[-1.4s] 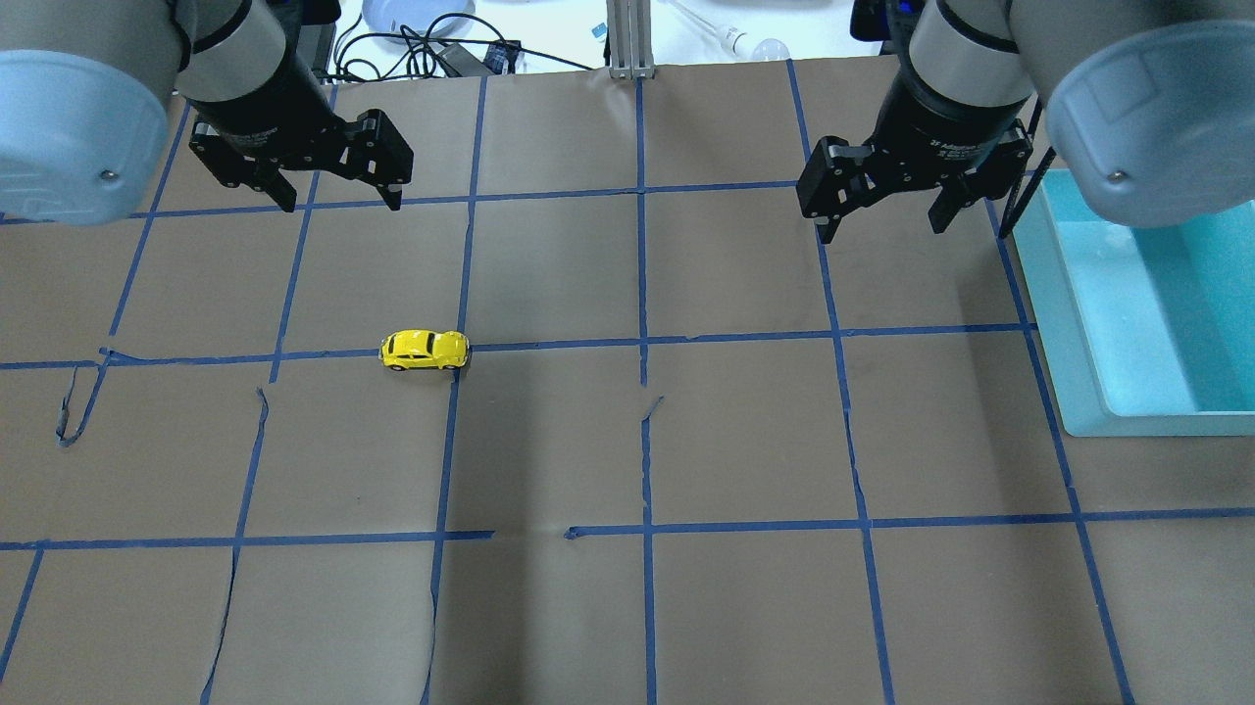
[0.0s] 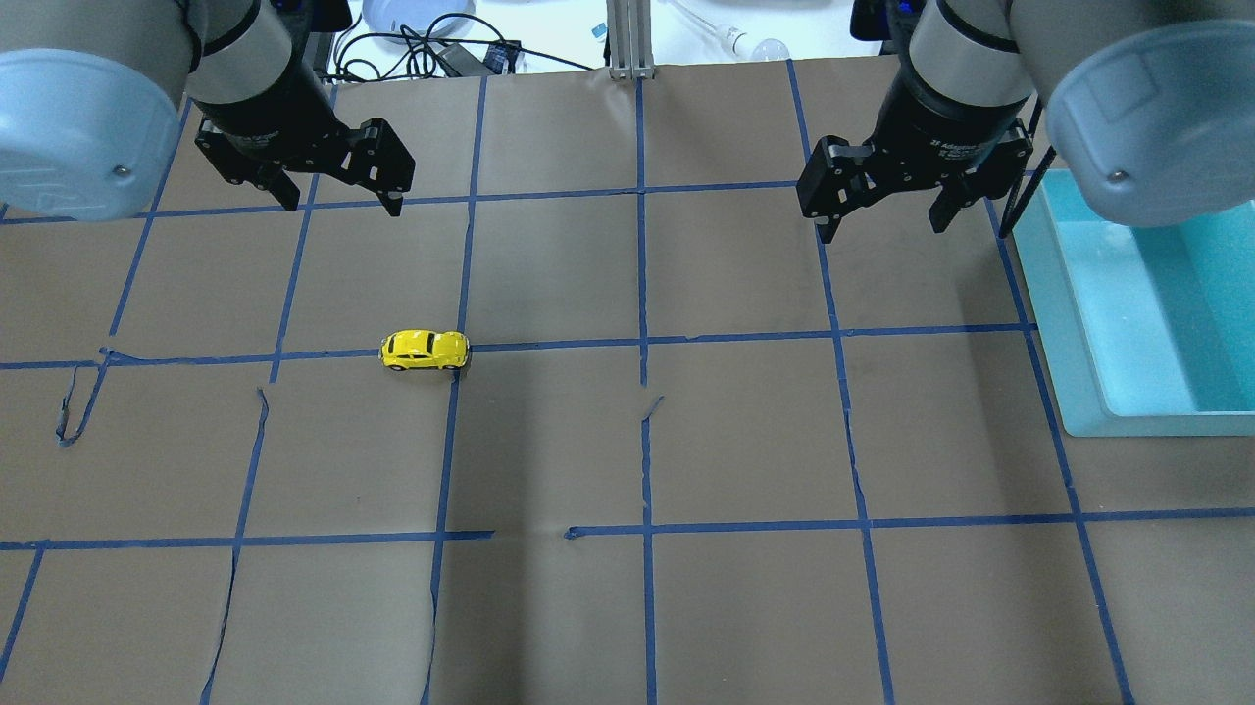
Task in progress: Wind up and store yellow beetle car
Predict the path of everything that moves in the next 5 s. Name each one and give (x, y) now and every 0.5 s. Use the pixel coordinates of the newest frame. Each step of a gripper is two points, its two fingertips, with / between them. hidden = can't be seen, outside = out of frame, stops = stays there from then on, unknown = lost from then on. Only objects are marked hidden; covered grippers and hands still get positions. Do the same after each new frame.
robot's left gripper: (297, 201)/(393, 204) (291, 198)/(388, 202) (291, 200)/(388, 204) (300, 205)/(394, 214) (320, 209)/(412, 221) (331, 211)/(420, 223) (357, 223)/(429, 249) (404, 263)/(448, 306) (414, 291)/(427, 345) (418, 306)/(417, 362) (417, 315)/(413, 371)

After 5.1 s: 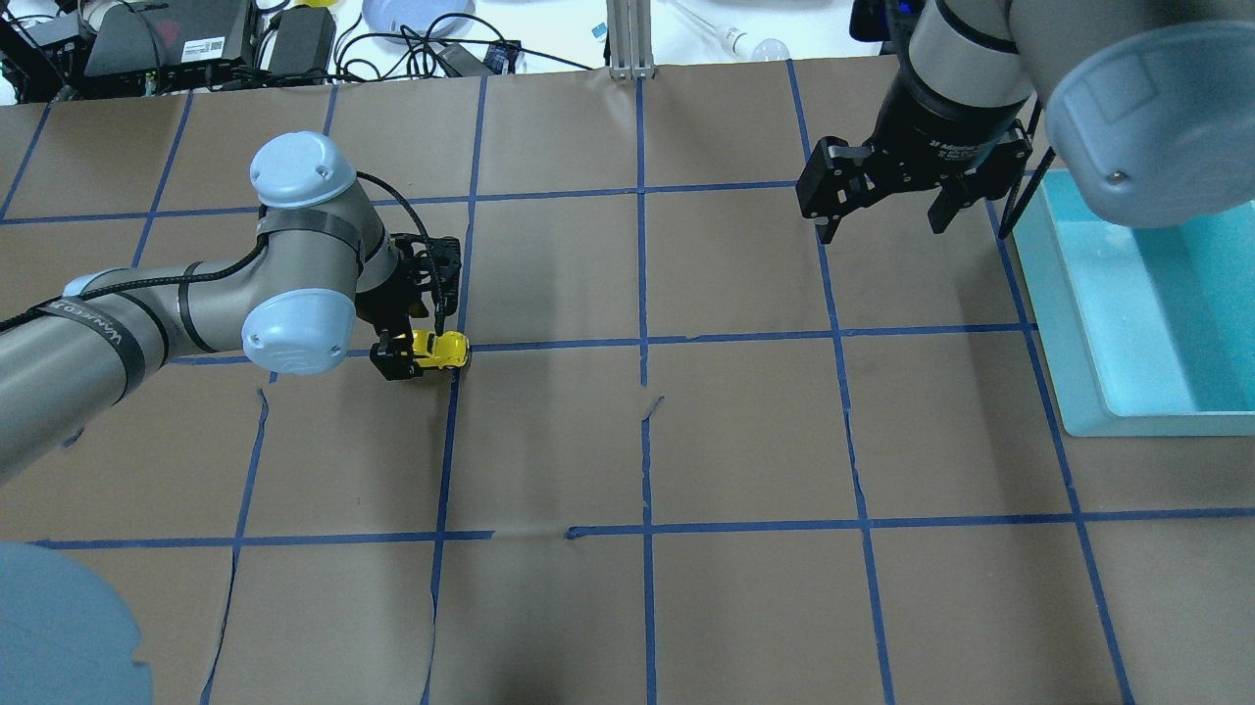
yellow toy beetle car: (426, 351) (425, 349) (424, 347) (388, 349) (346, 352) (320, 356) (378, 352) (620, 334) (846, 317) (973, 305) (975, 305)
robot's left gripper: (418, 317)/(414, 371) (421, 319)/(418, 367) (421, 328)/(417, 355) (393, 330)/(391, 354) (344, 338)/(340, 362) (309, 342)/(305, 368) (303, 325)/(296, 366) (322, 306)/(321, 348) (375, 272)/(391, 314) (353, 258)/(394, 292) (320, 251)/(389, 268)

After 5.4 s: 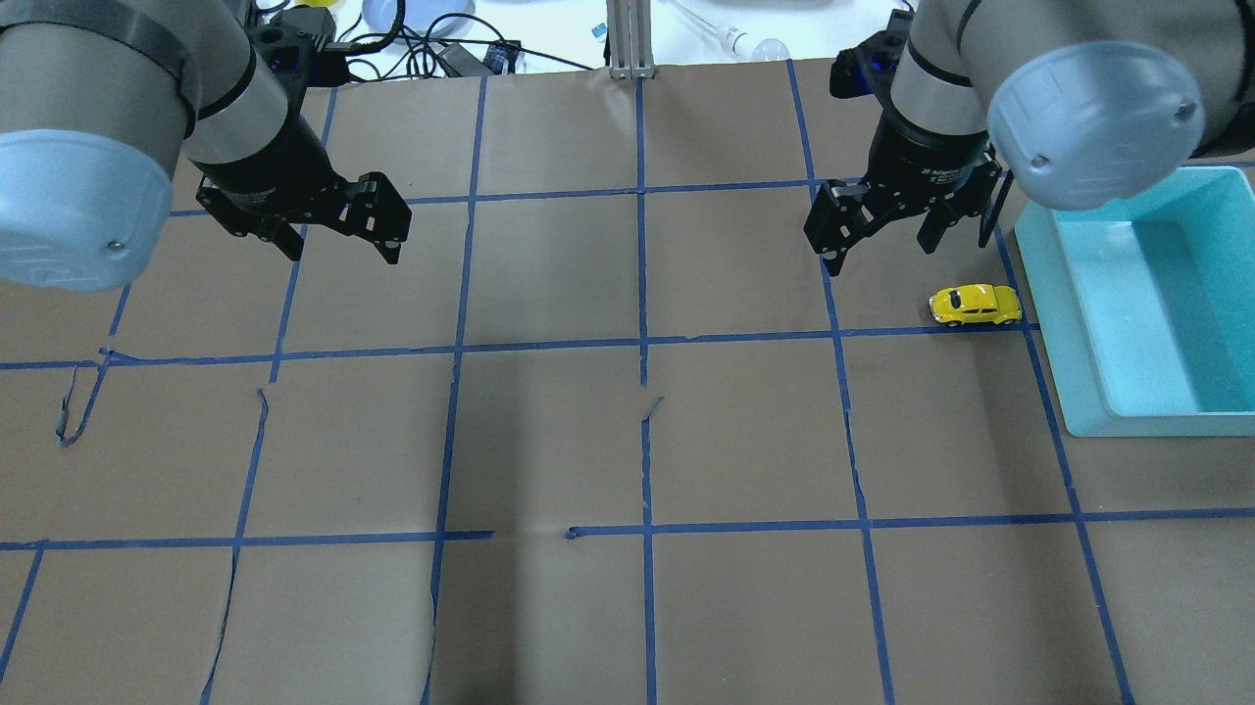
yellow toy beetle car: (975, 305) (975, 305) (975, 305) (975, 305) (975, 305) (975, 305) (980, 290) (997, 242) (1051, 223) (1111, 271) (1152, 311)
robot's right gripper: (833, 265)/(920, 245) (866, 292)/(917, 242) (938, 303)/(950, 240) (989, 299)/(981, 236) (979, 314)/(969, 257) (974, 324)/(966, 283) (972, 304)/(964, 276) (971, 246)/(964, 215) (1068, 231)/(1059, 198) (1156, 277)/(1144, 245) (1158, 326)/(1147, 296)

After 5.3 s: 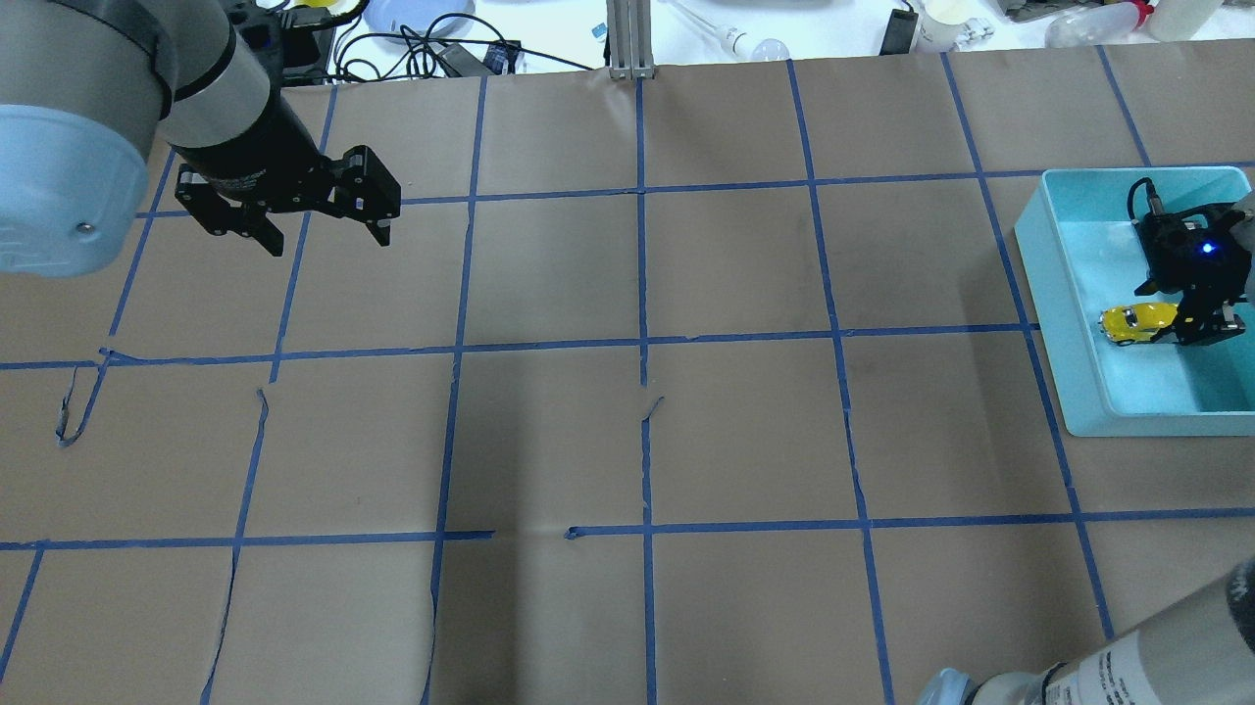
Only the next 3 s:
robot's right gripper: (1158, 332)/(1146, 296) (1171, 307)/(1161, 238) (1110, 236)/(1127, 164) (976, 208)/(1030, 150) (885, 194)/(975, 161) (856, 194)/(958, 179) (857, 186)/(959, 175)

